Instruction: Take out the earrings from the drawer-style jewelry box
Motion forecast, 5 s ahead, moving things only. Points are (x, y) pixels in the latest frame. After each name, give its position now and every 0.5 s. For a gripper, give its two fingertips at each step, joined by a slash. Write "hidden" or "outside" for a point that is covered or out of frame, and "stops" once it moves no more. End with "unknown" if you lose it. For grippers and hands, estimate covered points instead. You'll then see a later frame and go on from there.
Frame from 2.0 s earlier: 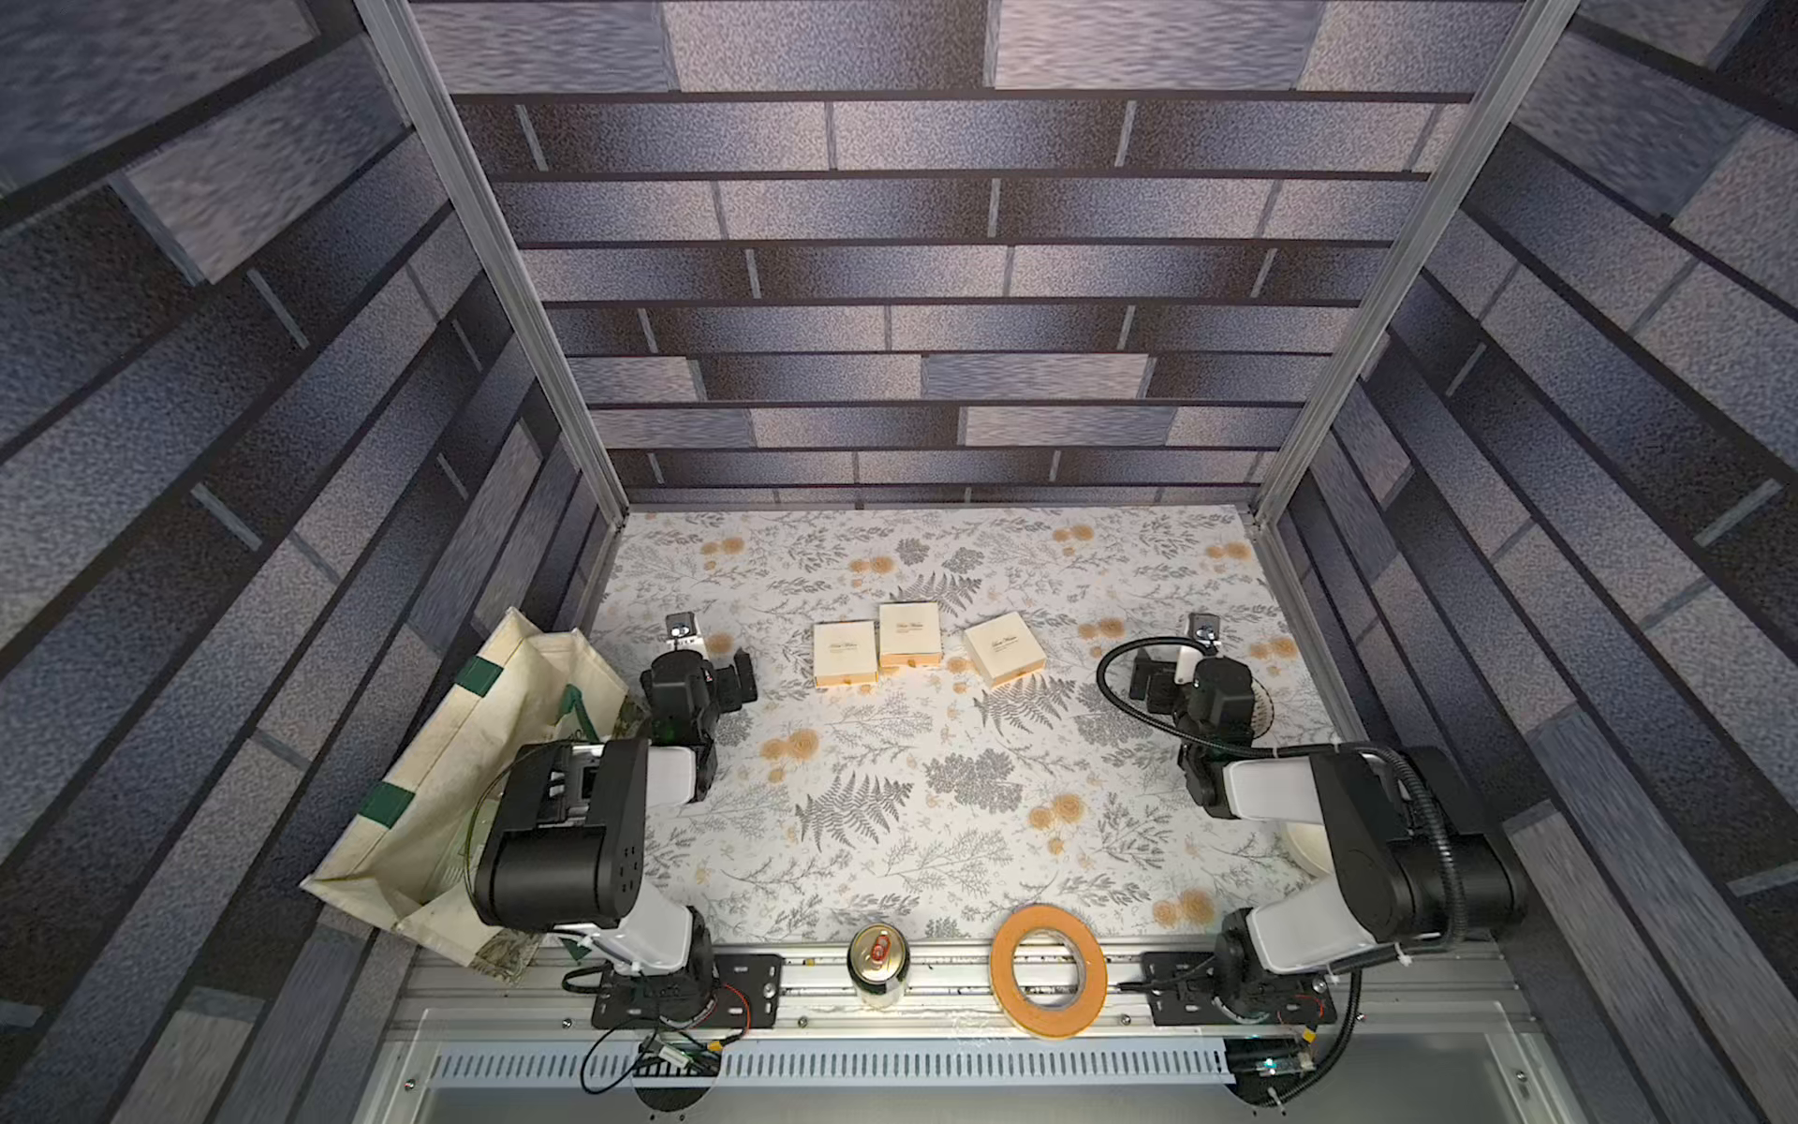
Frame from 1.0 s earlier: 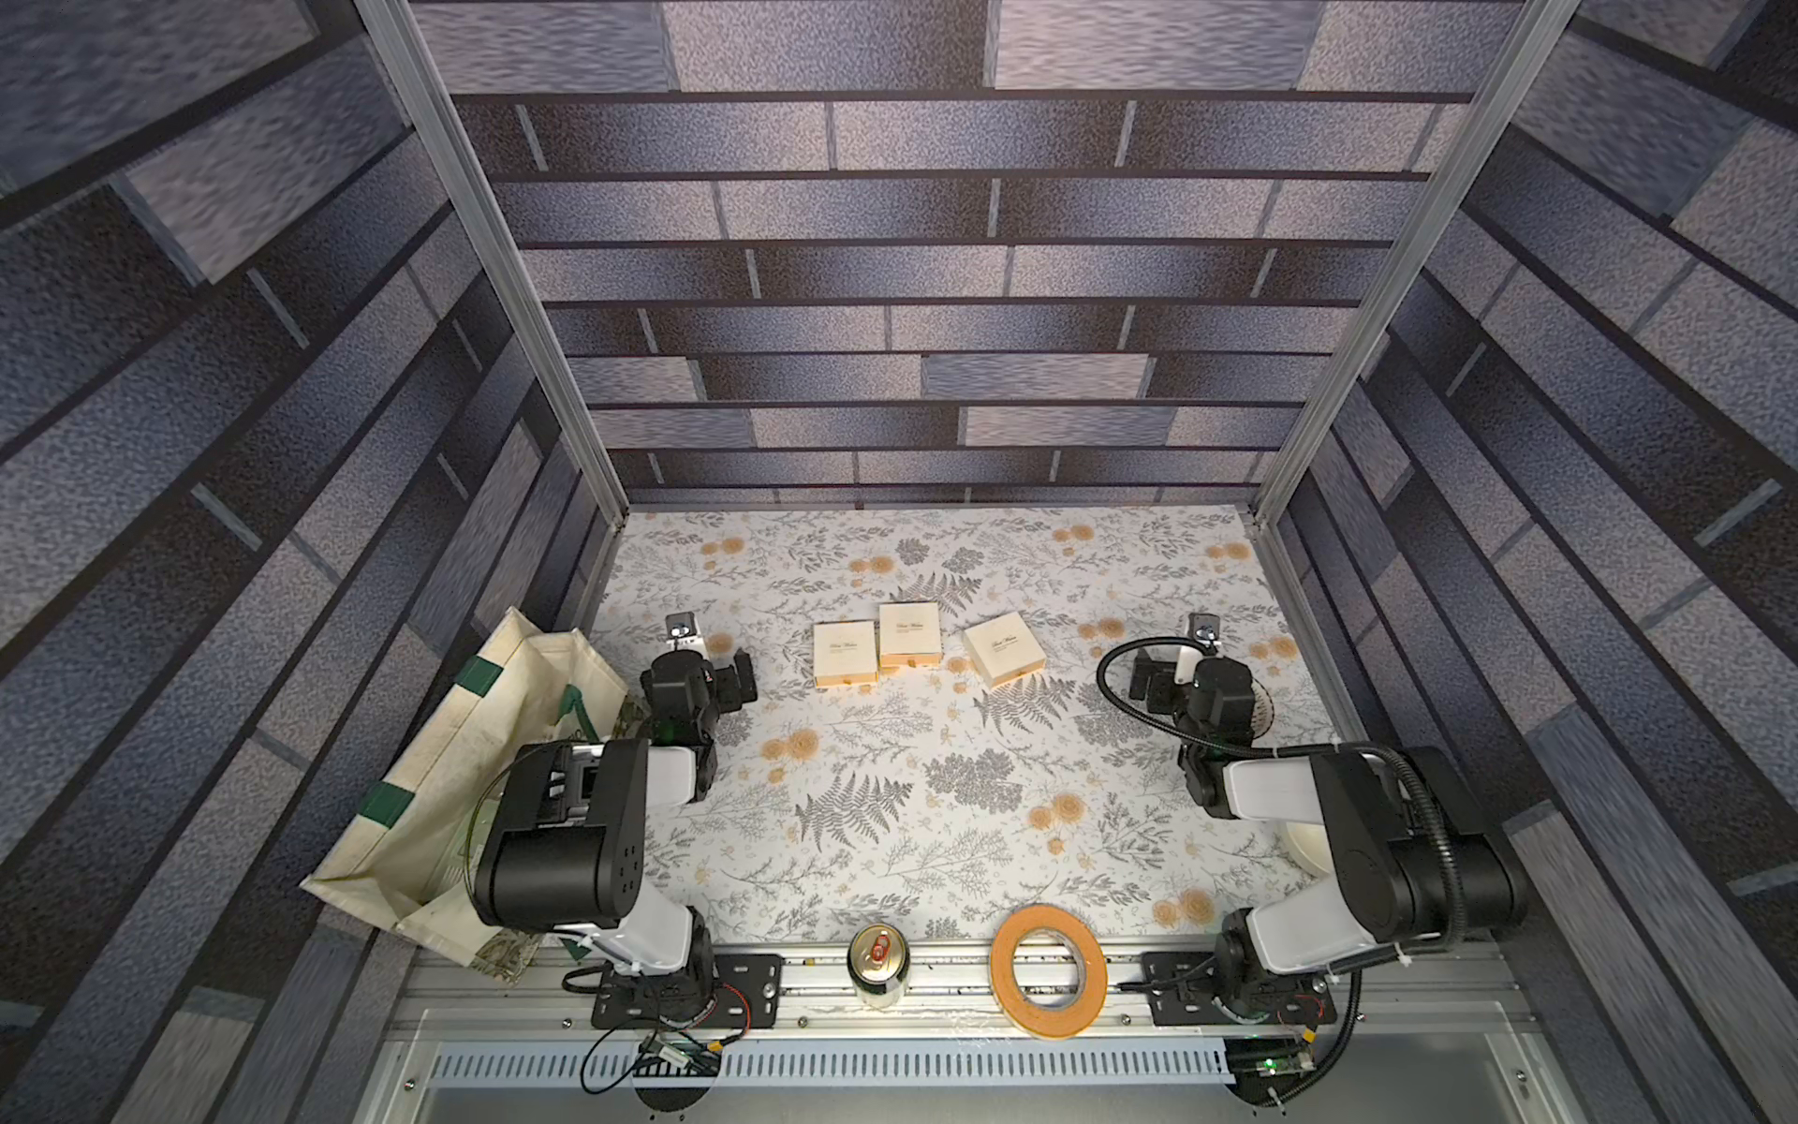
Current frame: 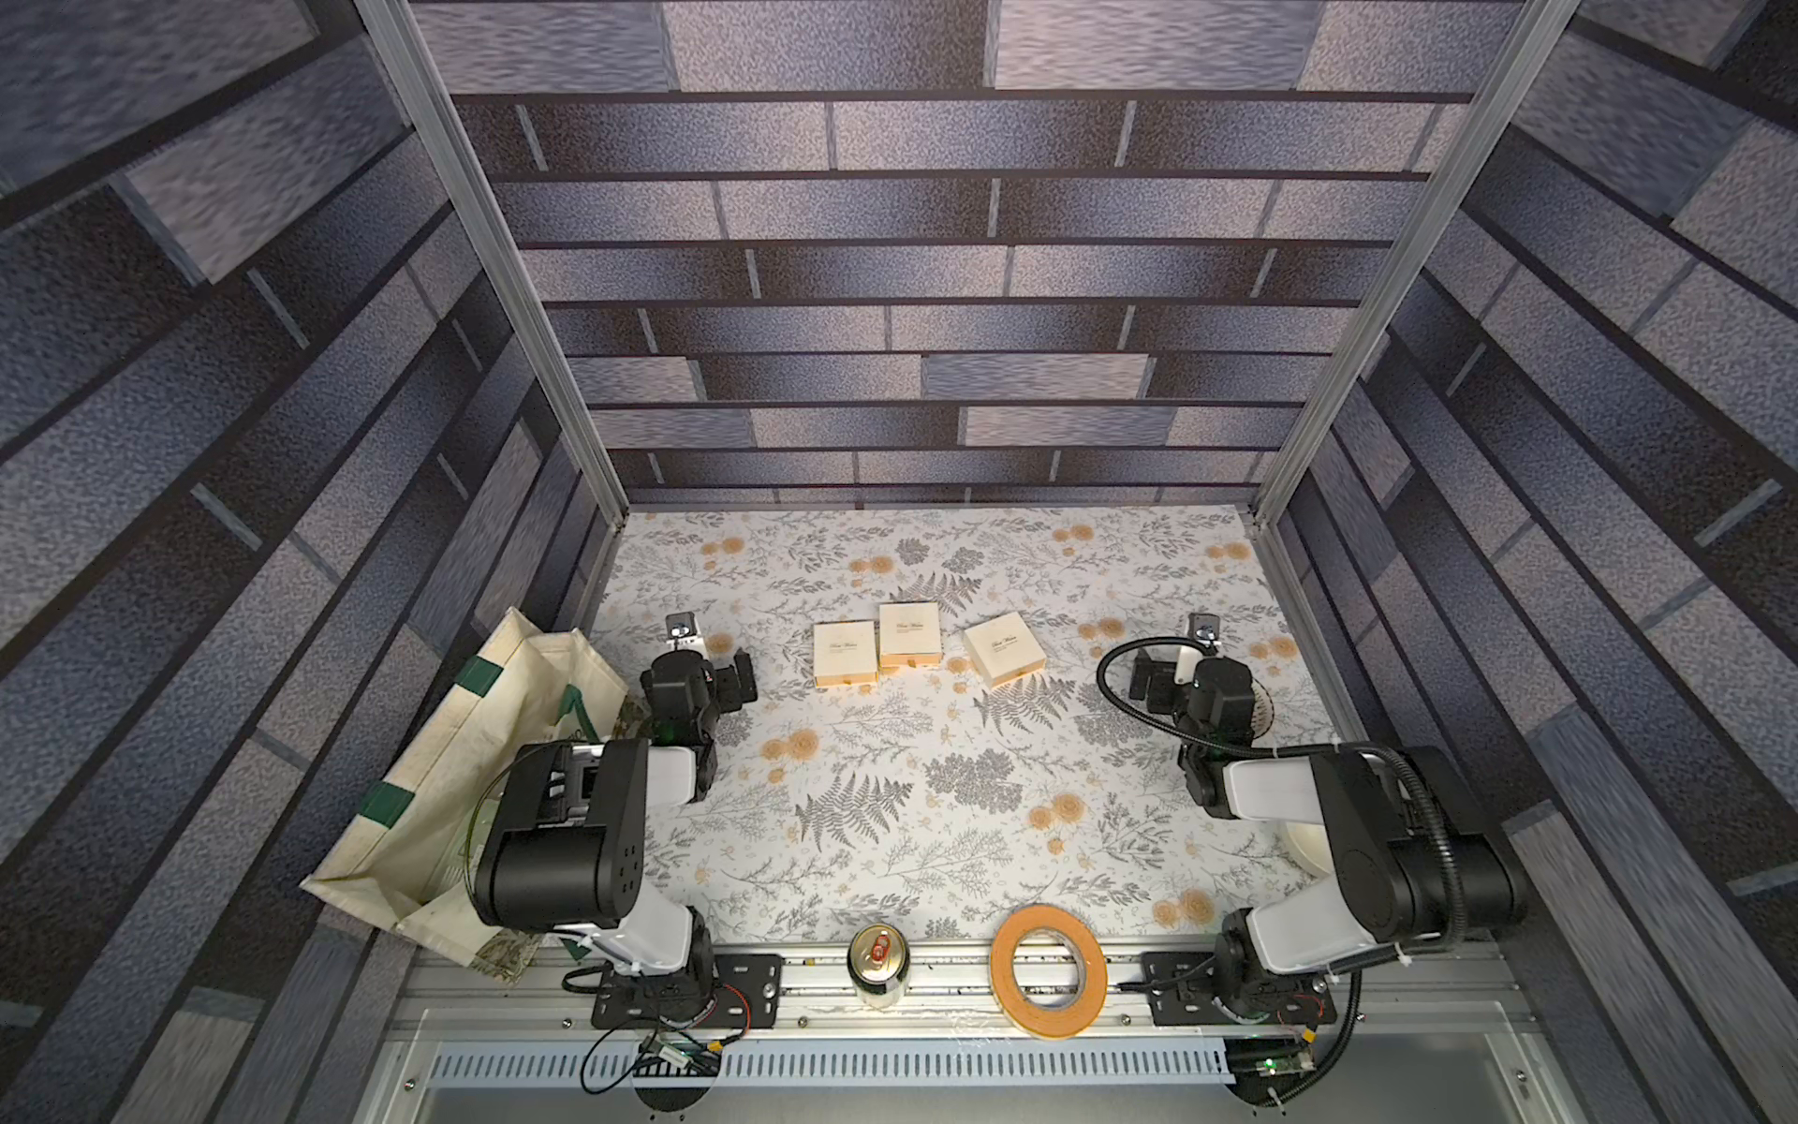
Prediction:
cream drawer-style jewelry box: (846, 652) (846, 652) (846, 652) (846, 652) (846, 652) (848, 658) (866, 681) (906, 717) (912, 720) stops
left gripper: (747, 652)/(685, 652) (750, 638)/(688, 638) (778, 525)/(716, 523) (857, 587)/(837, 562) (868, 587)/(848, 562) (888, 604)/(863, 579) (895, 637)/(868, 611) (935, 694)/(913, 663) (934, 708)/(914, 677) (940, 720)/(920, 689) (944, 704)/(924, 674)
right gripper: (1138, 655)/(1200, 655) (1141, 655)/(1202, 655) (1110, 599)/(1169, 593) (1020, 677)/(1056, 655) (986, 711)/(1017, 686) (983, 714)/(1014, 688) (982, 717)/(1010, 689) (976, 719)/(1005, 691) (972, 717)/(1000, 687) stops

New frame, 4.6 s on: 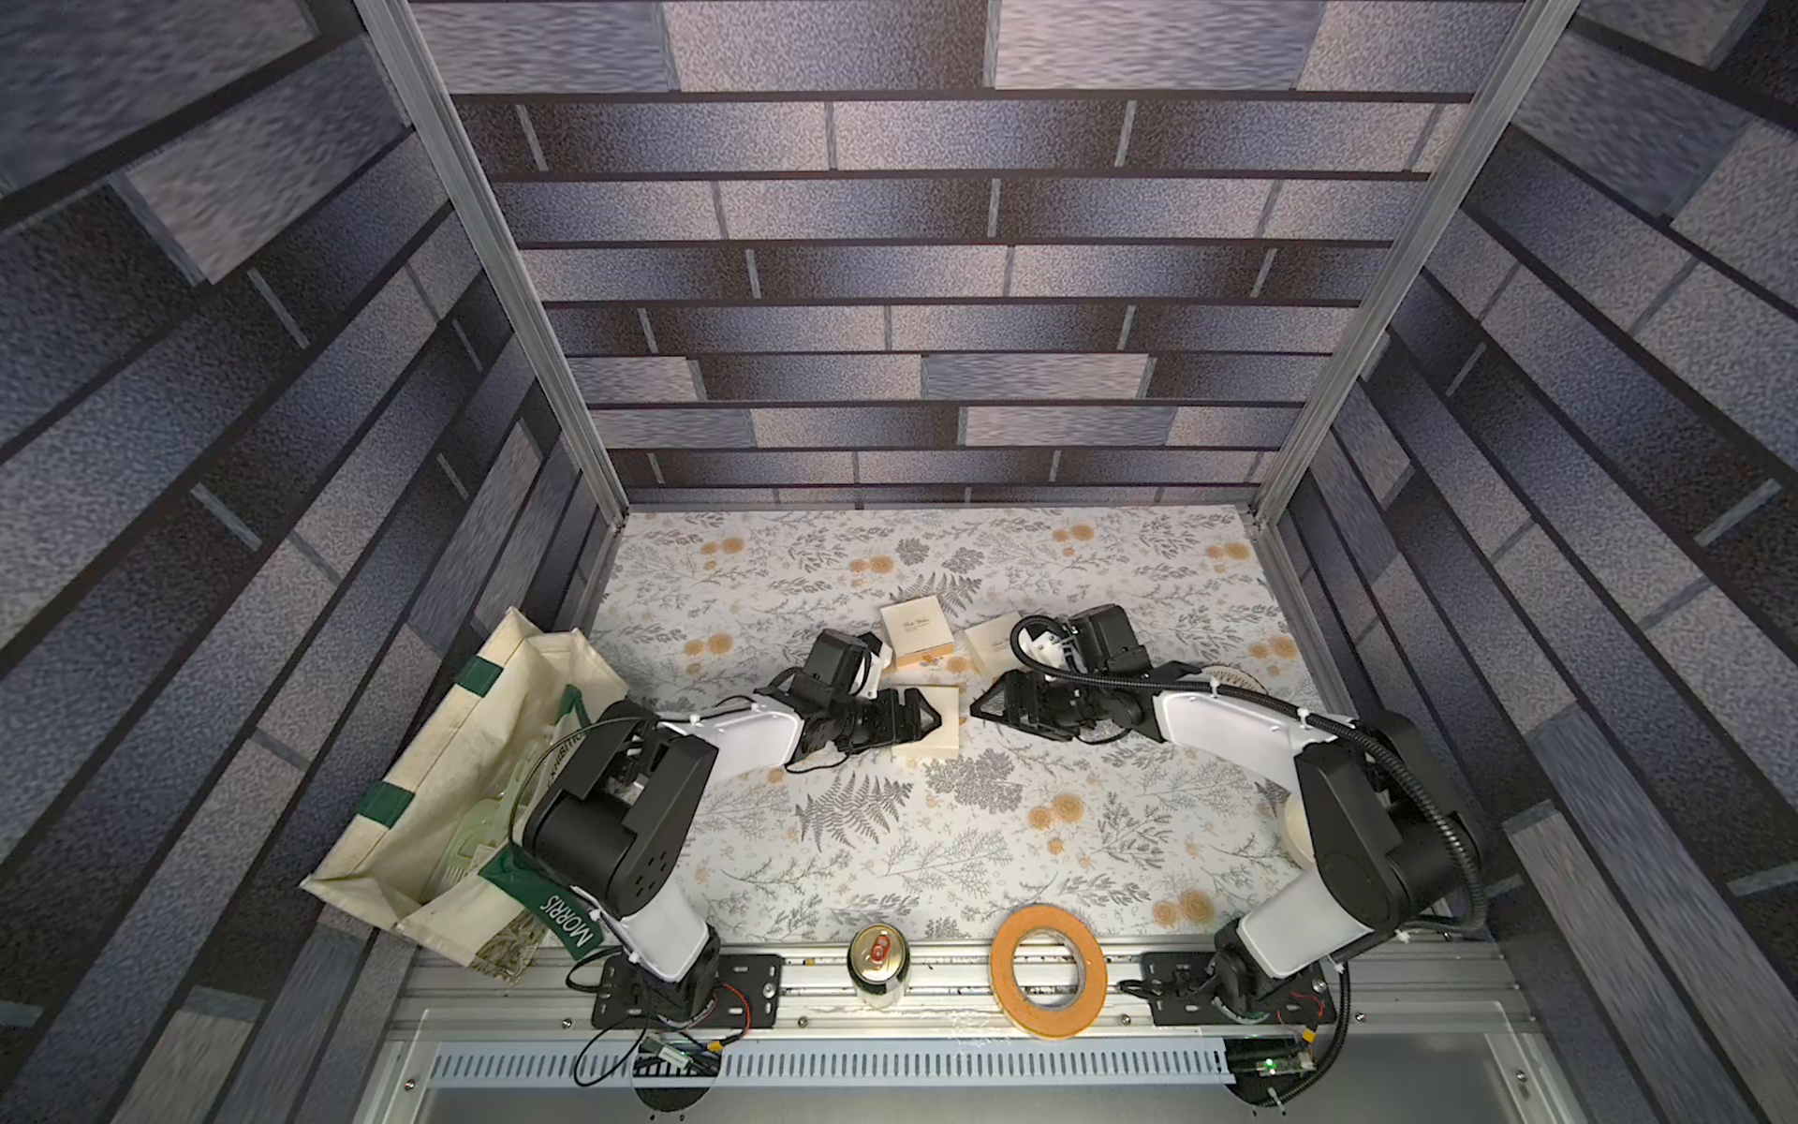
left gripper: (941, 722)/(921, 691) (945, 699)/(924, 670) (949, 676)/(927, 648) (946, 684)/(926, 656) (942, 699)/(925, 671) (937, 710)/(925, 686) (932, 706)/(927, 698) stops

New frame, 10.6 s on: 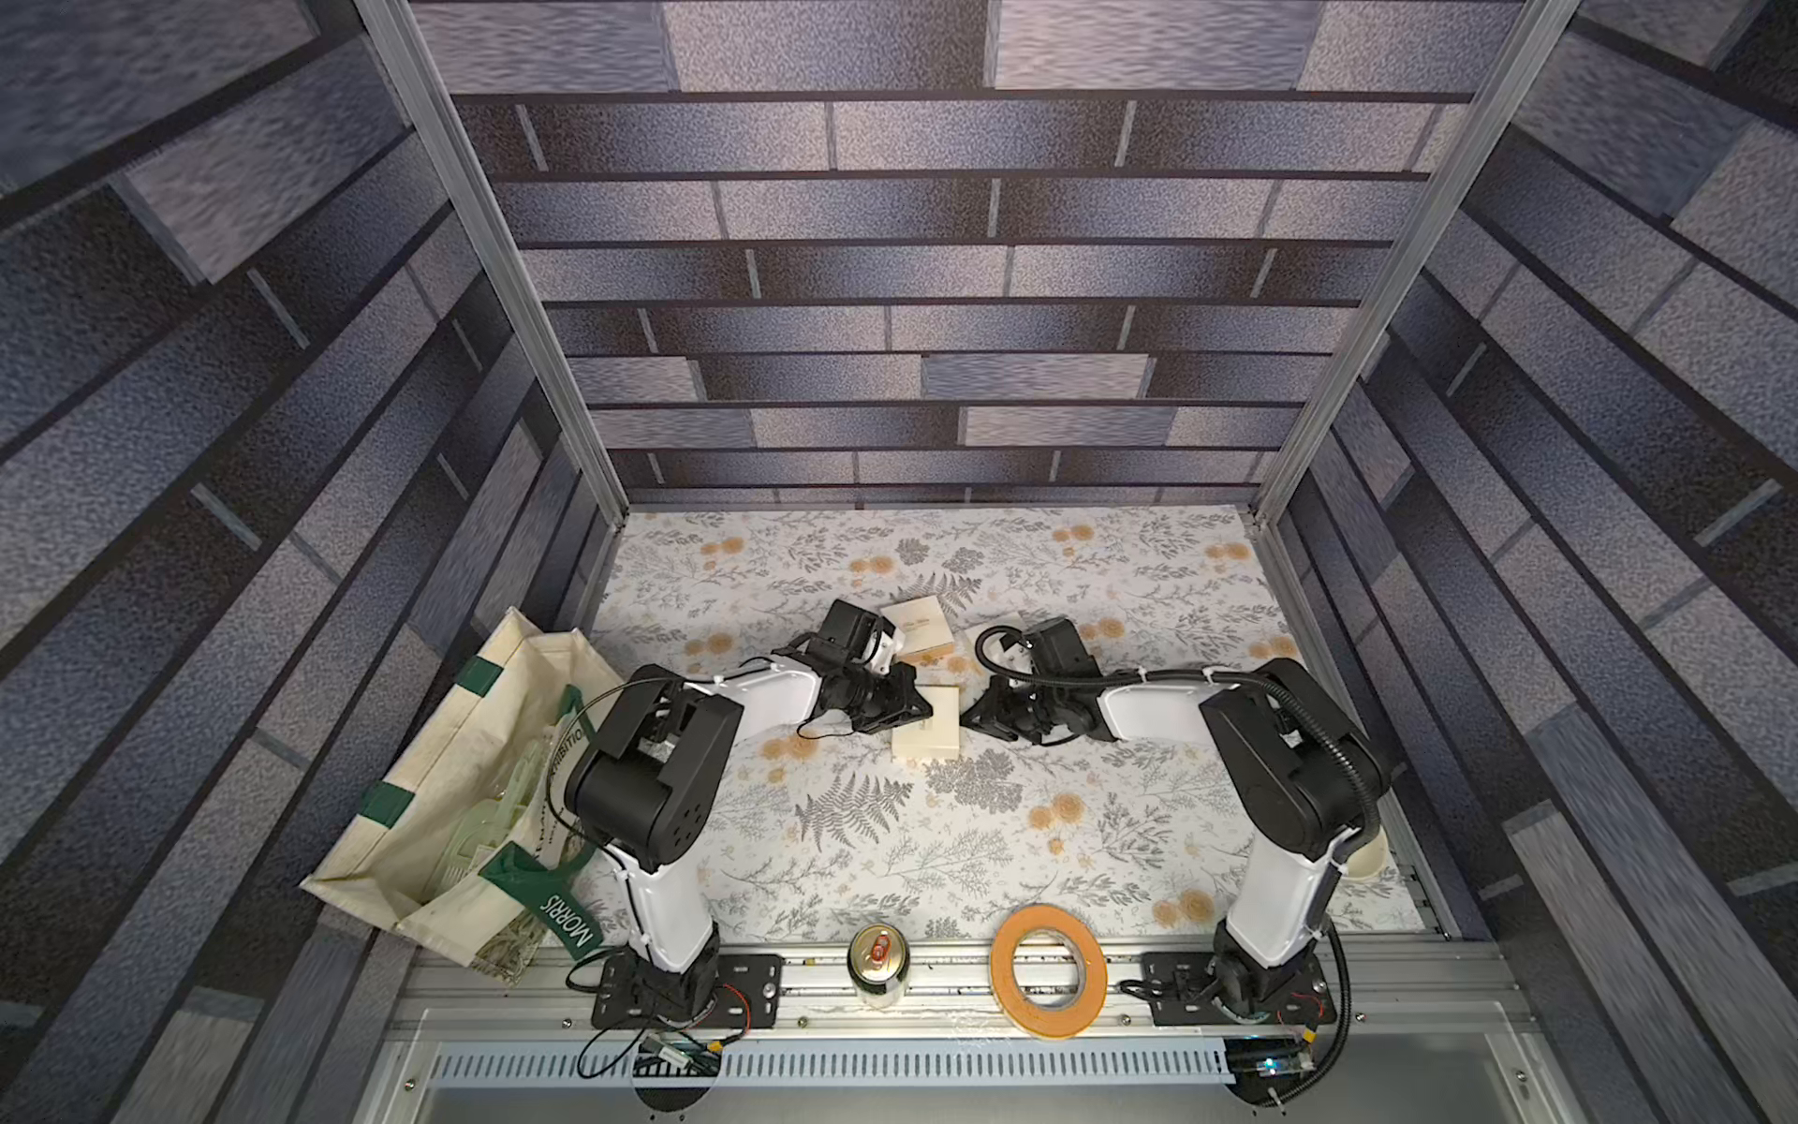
right gripper: (958, 719)/(961, 714) (960, 720)/(963, 715) (965, 723)/(968, 718) (970, 725)/(973, 719) (977, 725)/(980, 719) (984, 725)/(987, 719) stops

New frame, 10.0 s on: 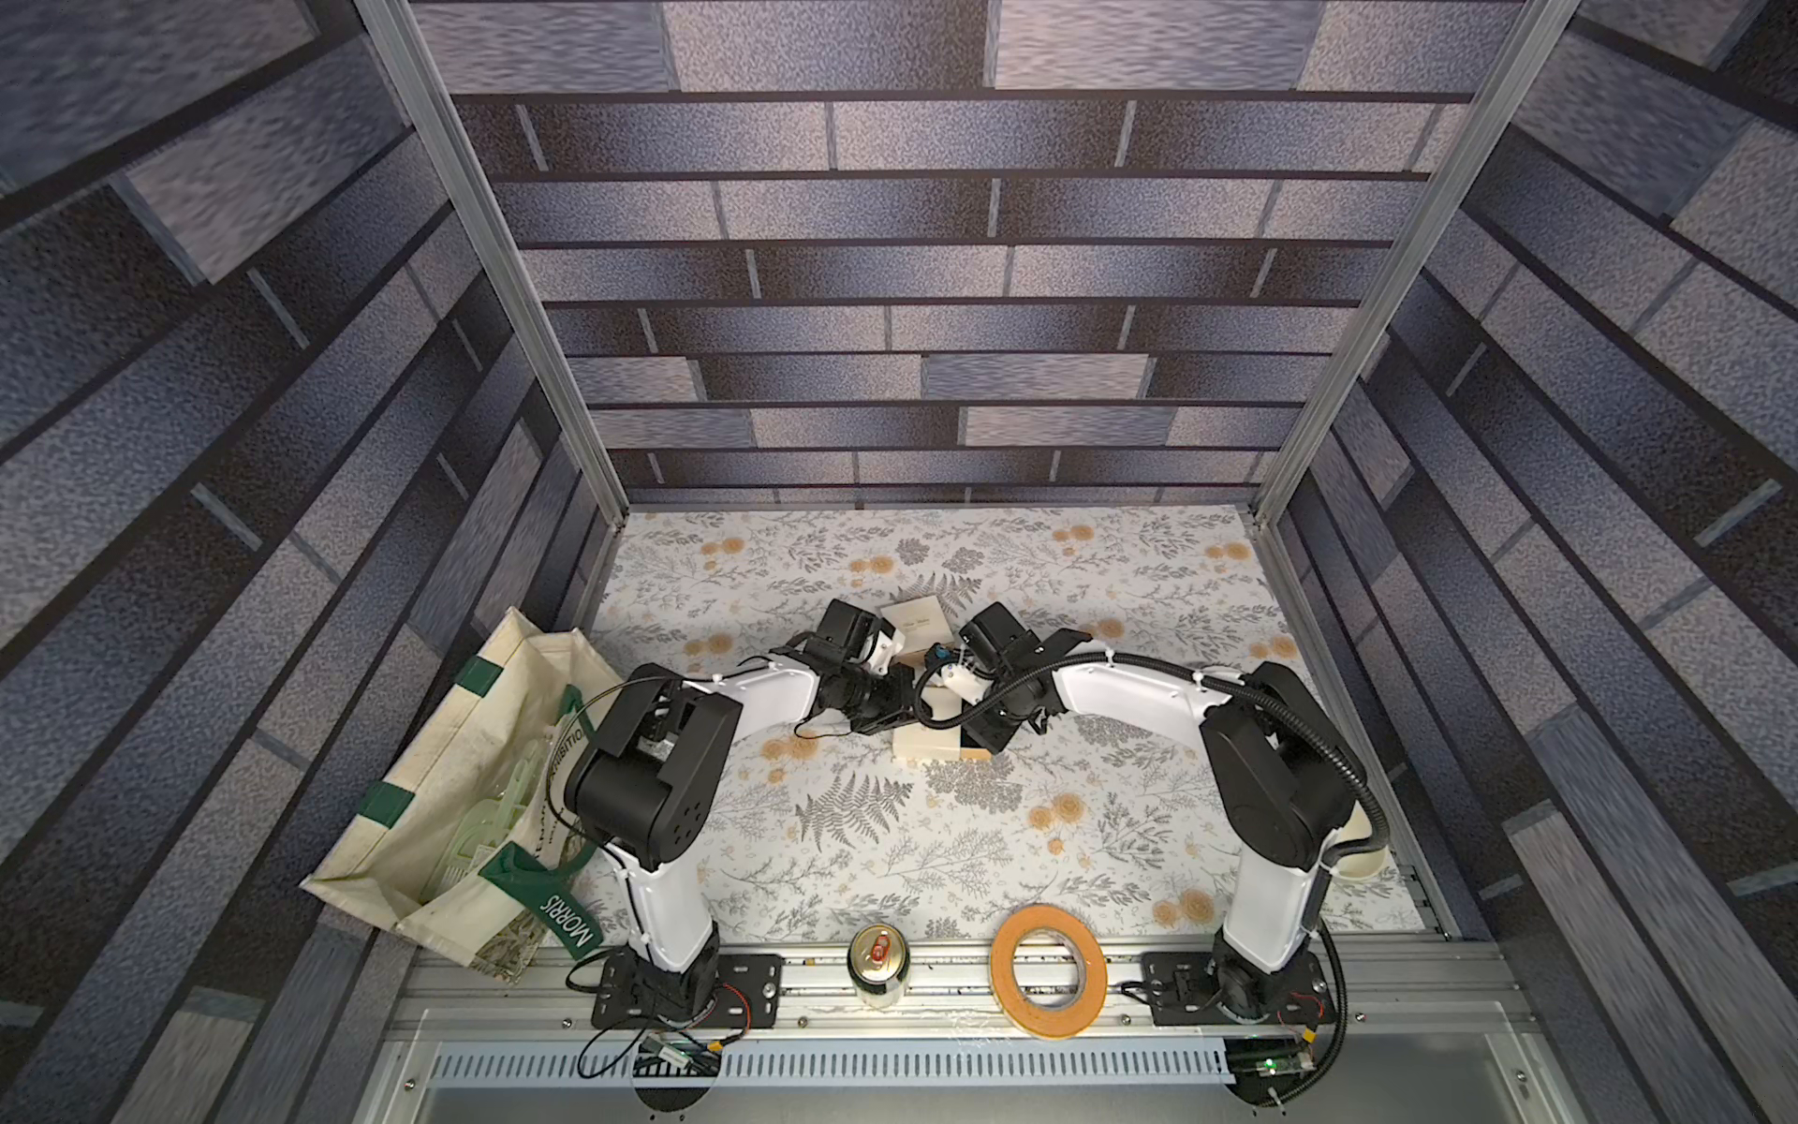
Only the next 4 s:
right gripper: (975, 736)/(978, 733) (975, 736)/(978, 733) (975, 736)/(978, 733) (982, 733)/(984, 731) (1003, 738)/(1006, 735) (1023, 749)/(1026, 746) stops

